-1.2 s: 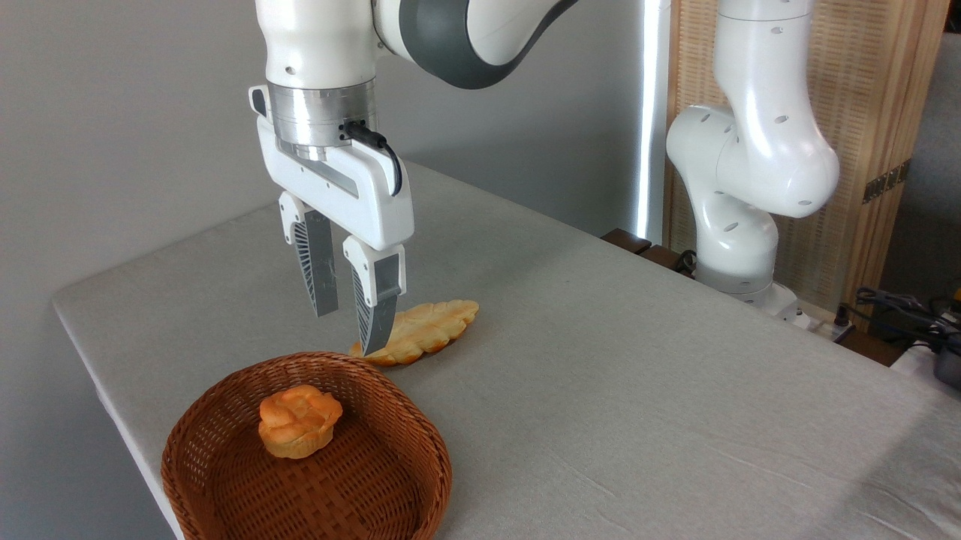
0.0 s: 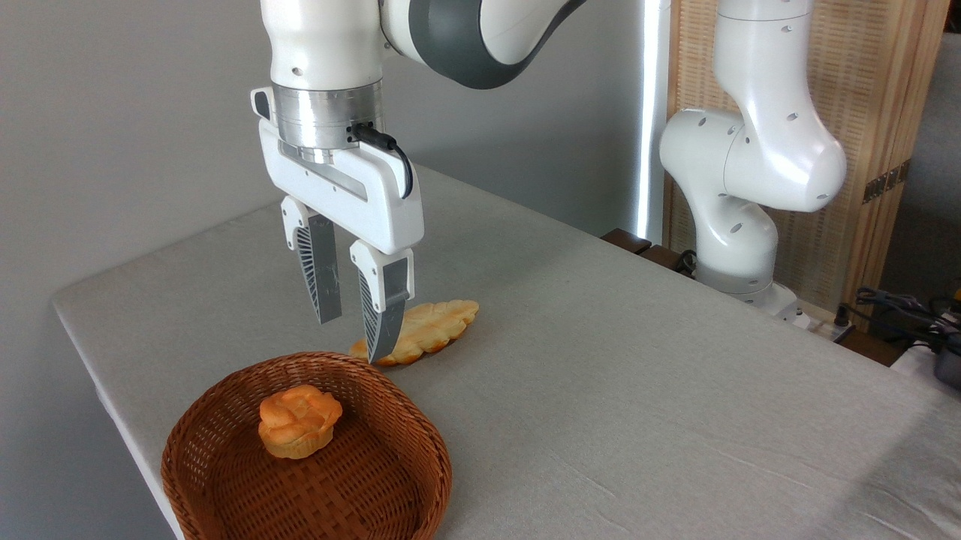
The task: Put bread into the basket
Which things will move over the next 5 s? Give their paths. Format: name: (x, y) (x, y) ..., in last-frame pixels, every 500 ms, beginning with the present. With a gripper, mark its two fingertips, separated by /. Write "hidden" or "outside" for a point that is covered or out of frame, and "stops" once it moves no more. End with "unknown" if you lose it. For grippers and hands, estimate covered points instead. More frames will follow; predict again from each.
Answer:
robot gripper: (330, 320)/(380, 359) (330, 319)/(379, 358) (329, 318)/(378, 357) (332, 321)/(381, 360) (329, 318)/(378, 357) (354, 318)/(404, 355) (401, 307)/(443, 342) (403, 313)/(437, 345) (405, 318)/(432, 347) (404, 323)/(428, 349) (404, 327)/(426, 349)

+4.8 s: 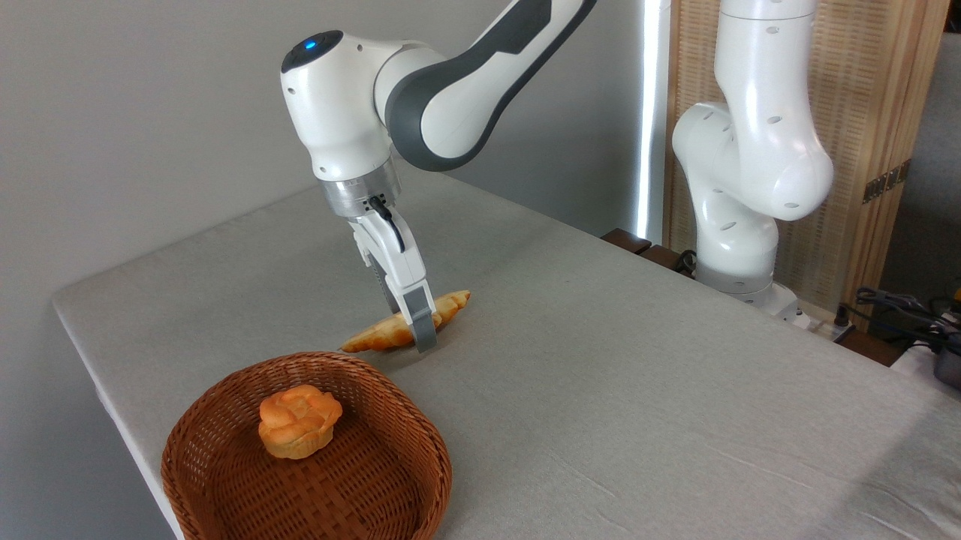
long braided bread: (405, 324) (404, 322) (399, 312) (394, 301) (389, 291) (364, 305) (311, 353) (287, 400) (285, 431) (315, 473) (312, 480)
robot gripper: (404, 327)/(426, 349) (404, 327)/(426, 349) (400, 315)/(418, 334) (396, 303)/(410, 320) (392, 291)/(402, 305) (365, 301)/(383, 318) (312, 345)/(335, 366) (288, 394)/(309, 416) (275, 412)/(302, 443) (269, 395)/(308, 443) (272, 358)/(314, 405)

